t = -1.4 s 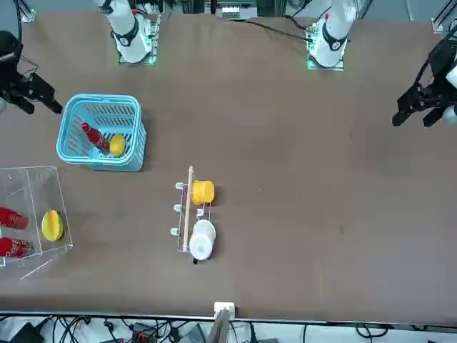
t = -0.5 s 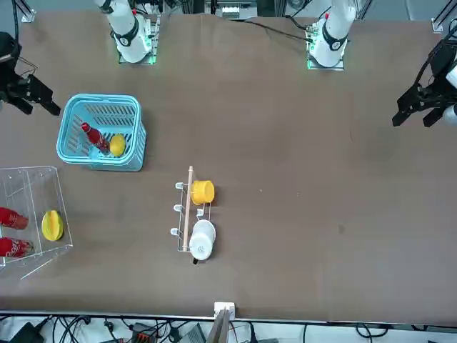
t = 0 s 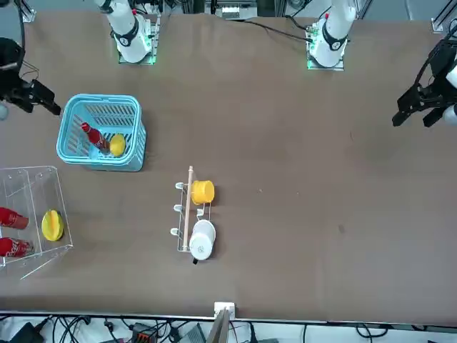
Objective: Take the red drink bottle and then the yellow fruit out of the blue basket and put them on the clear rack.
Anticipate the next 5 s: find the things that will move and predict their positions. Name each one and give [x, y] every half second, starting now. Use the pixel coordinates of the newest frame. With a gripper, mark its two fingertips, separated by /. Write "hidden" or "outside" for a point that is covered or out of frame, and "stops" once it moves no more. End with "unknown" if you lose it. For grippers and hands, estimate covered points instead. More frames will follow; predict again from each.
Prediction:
left gripper: [59, 114]/[31, 111] [67, 116]/[41, 114] [75, 119]/[51, 117] [83, 123]/[61, 120] [90, 127]/[70, 125] [94, 130]/[76, 129] [96, 131]/[79, 131] [97, 131]/[81, 130] [97, 130]/[83, 130] stops

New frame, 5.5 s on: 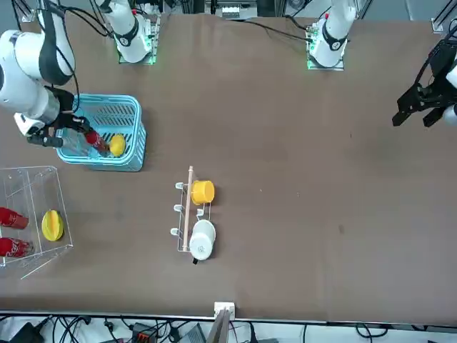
red drink bottle: [95, 139] [72, 132] [46, 133] [21, 140] [10, 155] [3, 172] [2, 179] [3, 182] [5, 183] stops
left gripper: [91, 129]/[84, 131] [64, 119]/[56, 121] [39, 116]/[28, 119] [17, 117]/[5, 121] outside outside outside outside outside outside outside

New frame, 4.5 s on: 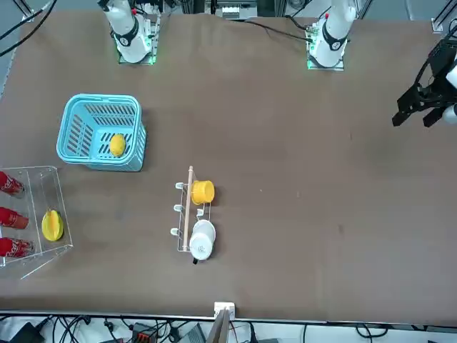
left gripper: outside outside outside [4, 148]/[0, 149] [44, 135]/[20, 136] [75, 131]/[50, 130] [99, 134]/[78, 134] [111, 136]/[91, 135] [119, 139]/[101, 137] [123, 142]/[106, 139] [126, 146]/[109, 143]

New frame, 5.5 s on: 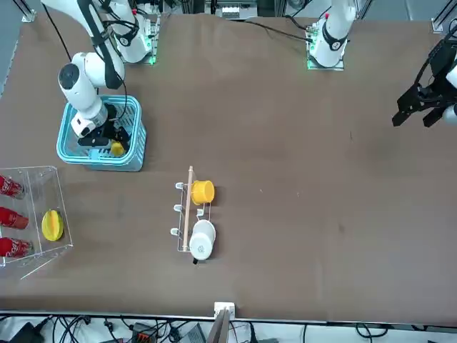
yellow lemon: [117, 145] [117, 146] [108, 142] [90, 136] [72, 135] [54, 152] [35, 169] [23, 183] [29, 188] [33, 190] [35, 189]
left gripper: [128, 149]/[111, 144] [127, 149]/[111, 144] [119, 145]/[102, 140] [102, 138]/[82, 134] [85, 137]/[63, 134] [67, 152]/[44, 152] [49, 167]/[26, 170] [37, 180]/[14, 185] [42, 185]/[19, 189] [45, 186]/[23, 191] [46, 183]/[26, 191]

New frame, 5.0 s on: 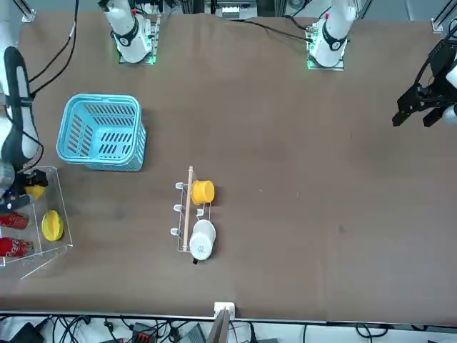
yellow lemon: [35, 189] [39, 187] [43, 186] [47, 186] stops
left gripper: [46, 183]/[26, 191] [50, 182]/[31, 191] [53, 181]/[35, 191] [56, 180]/[39, 190] [57, 180]/[40, 190] [59, 180]/[41, 190] [60, 179]/[39, 191] [53, 176]/[30, 187] [47, 173]/[20, 182] [44, 164]/[15, 171] [44, 150]/[14, 154]

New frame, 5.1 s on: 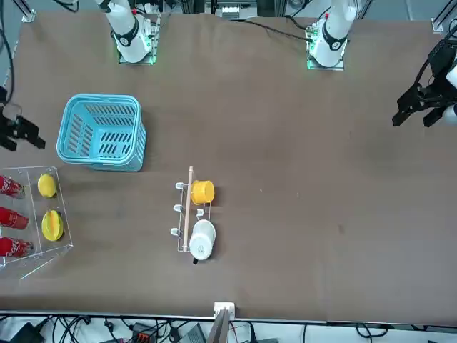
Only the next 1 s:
left gripper: [44, 146]/[14, 149] [47, 128]/[17, 129] [56, 111]/[26, 111]

